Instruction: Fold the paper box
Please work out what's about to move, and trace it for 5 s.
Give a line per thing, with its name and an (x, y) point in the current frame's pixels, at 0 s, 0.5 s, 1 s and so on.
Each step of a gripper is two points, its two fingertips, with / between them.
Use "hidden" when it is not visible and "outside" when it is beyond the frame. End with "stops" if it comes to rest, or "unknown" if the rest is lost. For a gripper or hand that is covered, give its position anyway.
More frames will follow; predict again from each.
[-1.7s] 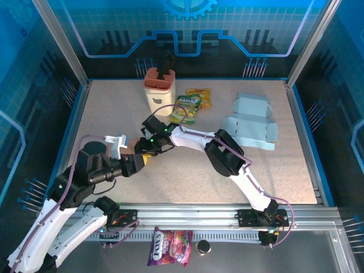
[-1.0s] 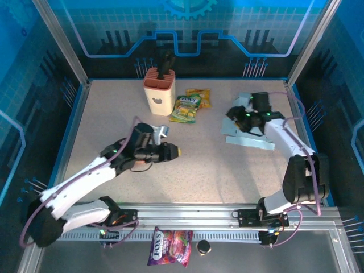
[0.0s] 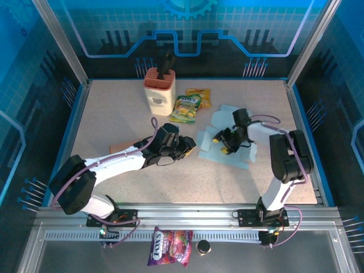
light blue paper box: (228, 138) (224, 142) (220, 146) (220, 145) (220, 143) (222, 140) (223, 135) (222, 129) (227, 120) (244, 126) (226, 143)
robot's left gripper: (192, 149)/(195, 146) (187, 160)/(190, 154) (191, 161)/(193, 155) (192, 158)/(193, 154) (193, 153)/(193, 153) (194, 149)/(194, 149) (197, 145)/(197, 145) (197, 144)/(197, 144) (196, 146)/(198, 139) (175, 128)/(178, 121) (169, 130)/(175, 125)
robot's right gripper: (215, 142)/(221, 150) (210, 139)/(216, 148) (216, 141)/(221, 150) (217, 143)/(222, 152) (218, 145)/(223, 155) (218, 154)/(222, 169) (217, 148)/(219, 161) (220, 146)/(220, 151) (226, 130)/(226, 130) (241, 110)/(241, 111) (219, 125)/(219, 125)

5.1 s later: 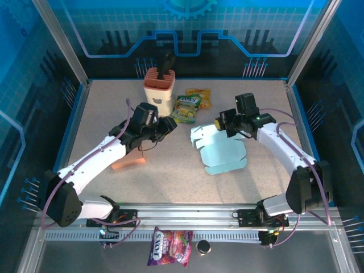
light blue paper box: (221, 147) (218, 146) (216, 146) (214, 146) (215, 146) (215, 146) (214, 146) (213, 146) stops
robot's left gripper: (170, 130)/(176, 126) (168, 140)/(173, 137) (169, 146)/(174, 145) (175, 135)/(183, 134) (183, 138)/(191, 138) (183, 140)/(190, 140) (175, 141)/(180, 143) (181, 140)/(186, 143) (187, 144)/(190, 146) stops
robot's right gripper: (216, 123)/(216, 124) (208, 125)/(208, 125) (206, 127)/(206, 128) (205, 127)/(205, 127) (205, 126)/(205, 127) (205, 125)/(205, 126) (205, 126)/(205, 126) (203, 126)/(203, 127) stops

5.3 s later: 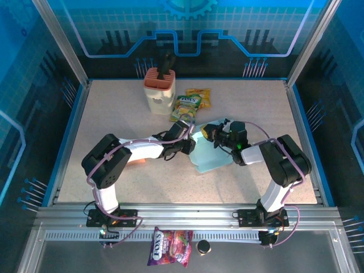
light blue paper box: (211, 144) (210, 144) (209, 143) (206, 139) (204, 128) (206, 126) (208, 124) (209, 123) (207, 123) (205, 123) (203, 124)
robot's left gripper: (188, 143)/(192, 144) (189, 141)/(192, 142) (189, 140)/(190, 140) (185, 135)/(185, 135) (184, 131)/(184, 131) (190, 130)/(190, 130) (191, 131)/(191, 131) (192, 129)/(192, 129) (190, 130)/(190, 129) (187, 130)/(187, 130) (186, 129)/(186, 129)
robot's right gripper: (201, 128)/(201, 129) (202, 128)/(202, 128) (202, 127)/(202, 128) (220, 105)/(223, 116) (232, 106)/(238, 116) (229, 102)/(235, 112) (226, 105)/(230, 117) (223, 97)/(225, 110) (220, 100)/(224, 112) (231, 97)/(237, 103) (223, 97)/(228, 101)

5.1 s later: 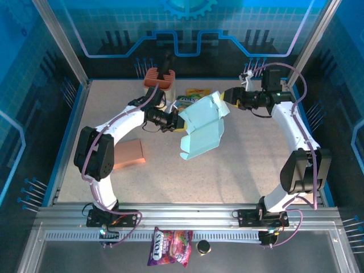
light blue paper box: (202, 124) (202, 125) (201, 127) (202, 129) (204, 131) (206, 133) (205, 136) (202, 142) (199, 147) (197, 149) (197, 150)
robot's left gripper: (186, 129)/(186, 128) (186, 130)/(186, 130) (185, 130)/(185, 130) (183, 131)/(184, 131) (185, 134)/(185, 134) (186, 135)/(186, 135) (186, 136)/(186, 136) (184, 139)/(184, 139) (182, 148)/(183, 148) stops
robot's right gripper: (221, 98)/(226, 101) (213, 106)/(218, 107) (207, 110)/(213, 108) (211, 110)/(212, 110) (212, 114)/(215, 112) (216, 114)/(216, 114) (217, 125)/(220, 123) (217, 127)/(218, 127) (214, 138)/(215, 137) stops

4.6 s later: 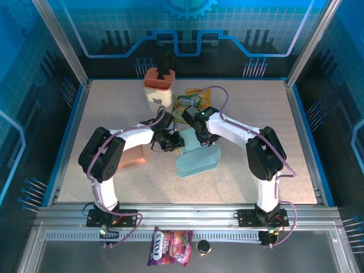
light blue paper box: (197, 150) (197, 150) (197, 151) (197, 153) (196, 154) (196, 153) (196, 152) (196, 151) (204, 146) stops
robot's left gripper: (181, 148)/(183, 147) (181, 148)/(182, 147) (180, 148)/(181, 148) (174, 151)/(181, 149) (173, 144)/(179, 142) (175, 145)/(177, 145) (174, 145)/(178, 144) (171, 140)/(179, 137) (162, 138)/(169, 134) (172, 155)/(177, 152) (184, 159)/(188, 156)
robot's right gripper: (212, 139)/(213, 138) (212, 139)/(213, 138) (212, 139)/(213, 139) (211, 141)/(212, 140) (211, 142)/(212, 142) (210, 143)/(211, 142) (210, 143)/(211, 142) (211, 143)/(212, 143) (221, 150)/(222, 150) (219, 164)/(220, 165) (207, 159)/(212, 168)

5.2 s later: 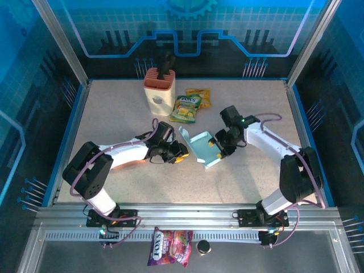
robot's left gripper: (183, 158)/(187, 155) (179, 154)/(183, 150) (171, 154)/(175, 151) (168, 154)/(171, 151) (167, 154)/(171, 151) (167, 156)/(170, 153) stops
robot's right gripper: (212, 147)/(217, 155) (207, 133)/(213, 140) (198, 131)/(203, 139) (197, 132)/(200, 137) (199, 133)/(201, 136) (200, 134)/(200, 134) (199, 134)/(199, 134) (205, 138)/(205, 139) (207, 137)/(207, 139) stops

